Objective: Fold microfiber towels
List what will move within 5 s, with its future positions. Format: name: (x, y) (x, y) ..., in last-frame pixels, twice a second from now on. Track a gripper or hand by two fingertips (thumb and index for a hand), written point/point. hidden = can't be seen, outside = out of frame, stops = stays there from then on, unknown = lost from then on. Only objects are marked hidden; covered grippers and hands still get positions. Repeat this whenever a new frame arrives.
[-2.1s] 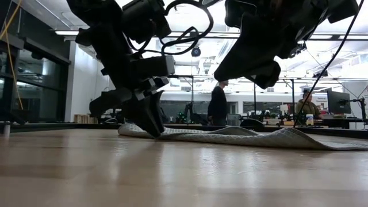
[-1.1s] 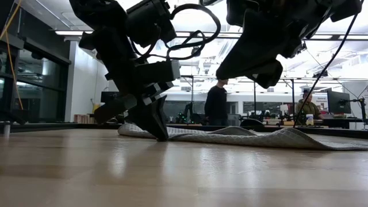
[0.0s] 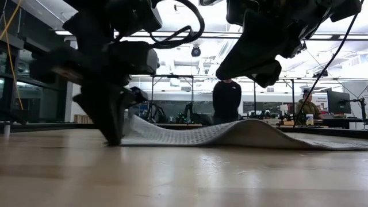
grey waffle-weave towel: (227, 136) (212, 140) (197, 144) (196, 144) (193, 144) stops
robot's left gripper: (99, 137)/(99, 137) (53, 139)/(53, 139) outside outside (56, 93)/(50, 92) (42, 89)/(37, 88) (69, 86)/(65, 86) (103, 70)/(101, 70) (99, 98)/(98, 99) (107, 95)/(106, 95) (120, 89)/(119, 88)
robot's right gripper: (221, 74)/(221, 74) (223, 65)/(223, 65) (219, 46)/(219, 46) (222, 44)/(222, 44) (230, 40)/(230, 40) (224, 54)/(224, 54) (230, 94)/(230, 94) (230, 85)/(230, 85) (235, 96)/(235, 96) (251, 111)/(251, 111) (261, 115)/(261, 115)

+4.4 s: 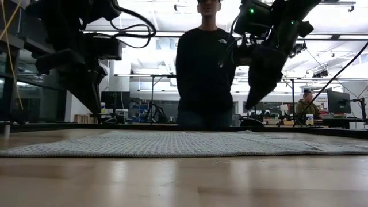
human hand on the left: outside (162, 122)/(156, 126) (164, 76)/(160, 76) (167, 19)/(165, 14) (163, 12)/(162, 7) (160, 7)/(159, 2) (166, 2)/(164, 0) (176, 11)/(175, 10) (202, 54)/(201, 58) (222, 95)/(221, 102) (216, 120)/(214, 126)
human hand on the right: outside outside outside (237, 29)/(240, 26) (234, 24)/(237, 19) (227, 23)/(229, 19) (223, 30)/(226, 27) (232, 31)/(234, 27) (225, 59)/(228, 60) (221, 87)/(224, 91) (226, 104)/(229, 110)
robot's left gripper: (101, 97)/(100, 97) (119, 89)/(119, 89) (126, 94)/(126, 94) (127, 94)/(126, 94) (126, 95)/(125, 94) (126, 95)/(125, 94) (128, 92)/(127, 91) (133, 91)/(130, 87) (123, 98)/(120, 96) (112, 103)/(106, 101) (102, 114)/(96, 115)
robot's right gripper: (248, 109)/(248, 109) (259, 114)/(259, 114) (269, 119)/(269, 119) (272, 113)/(272, 113) (263, 106)/(263, 106) (263, 105)/(262, 106) (263, 105)/(262, 106) (264, 105)/(263, 107) (267, 107)/(266, 109) (270, 110)/(267, 110) (272, 121)/(270, 121)

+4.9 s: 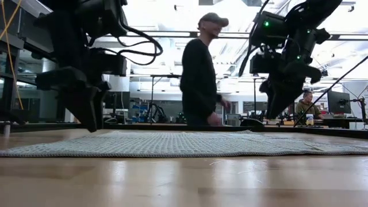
grey waffle-weave towel: (190, 144) (190, 144) (190, 144) (190, 144) (190, 144) (190, 144) (189, 144) (189, 144) (188, 144) (187, 144) (186, 136)
human hand on the left: (221, 120)/(219, 125) (195, 124)/(192, 127) outside outside (210, 123)/(208, 126) outside outside outside (205, 121)/(202, 125) (205, 121)/(203, 125) outside
robot's left gripper: (102, 113)/(96, 115) (100, 115)/(95, 115) (100, 115)/(95, 115) (99, 115)/(94, 115) (99, 115)/(94, 115) (101, 115)/(96, 114) (101, 125)/(96, 127) (96, 130)/(92, 131) (88, 132)/(88, 132) (87, 132)/(87, 132) (92, 115)/(92, 115)
robot's right gripper: (272, 118)/(269, 118) (271, 121)/(269, 121) (276, 121)/(272, 122) (277, 120)/(273, 121) (274, 120)/(270, 121) (276, 136)/(271, 136) (277, 138)/(271, 138) (279, 139)/(274, 139) (281, 140)/(279, 140) (279, 138)/(279, 138) (267, 118)/(267, 118)

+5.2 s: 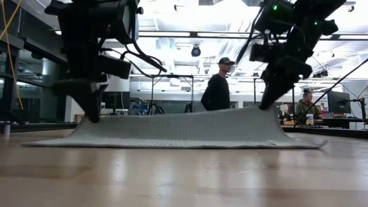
grey waffle-weave towel: (185, 131) (182, 116) (181, 112) (175, 98) (175, 85) (180, 95) (185, 108) (189, 119) (193, 125) (195, 121) (192, 115)
robot's left gripper: (97, 107)/(97, 107) (109, 81)/(109, 81) (122, 61)/(122, 61) (117, 33)/(117, 33) (95, 21)/(95, 21) (94, 36)/(94, 36) (92, 20)/(92, 20) (108, 76)/(108, 76) (128, 91)/(128, 91) (131, 82)/(131, 82) (138, 62)/(138, 62)
robot's right gripper: (262, 107)/(262, 107) (256, 89)/(256, 89) (255, 85)/(255, 85) (250, 59)/(250, 59) (266, 29)/(266, 29) (273, 55)/(273, 55) (284, 40)/(284, 40) (277, 79)/(277, 79) (265, 104)/(265, 103) (262, 98)/(262, 98) (245, 79)/(245, 79)

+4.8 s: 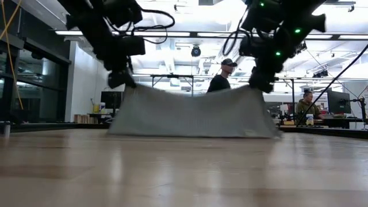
grey waffle-weave towel: (193, 114) (192, 117) (192, 126) (193, 133) (194, 137) (194, 140) stops
human hand on the left: outside outside outside outside outside (206, 121)/(204, 125) (204, 122)/(202, 125) (209, 123)/(207, 126) (213, 123)/(211, 126) (217, 124)/(216, 126) (219, 124)/(218, 126)
robot's left gripper: (136, 73)/(136, 73) (119, 71)/(119, 71) (90, 100)/(90, 100) (84, 101)/(80, 98) (84, 95)/(77, 88) (100, 100)/(94, 97) (97, 99)/(93, 99) (107, 108)/(103, 106) (112, 109)/(109, 107) (112, 109)/(110, 106) (115, 107)/(113, 104)
robot's right gripper: (252, 84)/(252, 83) (260, 80)/(260, 80) (282, 96)/(282, 96) (297, 126)/(295, 127) (311, 129)/(303, 133) (273, 118)/(269, 123) (249, 119)/(248, 122) (239, 120)/(239, 122) (244, 126)/(247, 127) (254, 118)/(258, 120) (264, 113)/(264, 113)

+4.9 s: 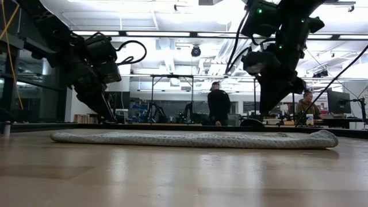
robot's left gripper: (114, 108)/(112, 105) (115, 106)/(113, 104) (115, 106)/(113, 102) (115, 106)/(113, 103) (115, 106)/(113, 103) (115, 118)/(113, 116) (117, 119)/(114, 117) (115, 123)/(112, 121) (110, 123)/(110, 123) (110, 118)/(110, 118) (110, 113)/(110, 113)
robot's right gripper: (263, 113)/(263, 113) (269, 116)/(269, 116) (269, 128)/(269, 128) (272, 136)/(272, 136) (271, 138)/(271, 138) stops

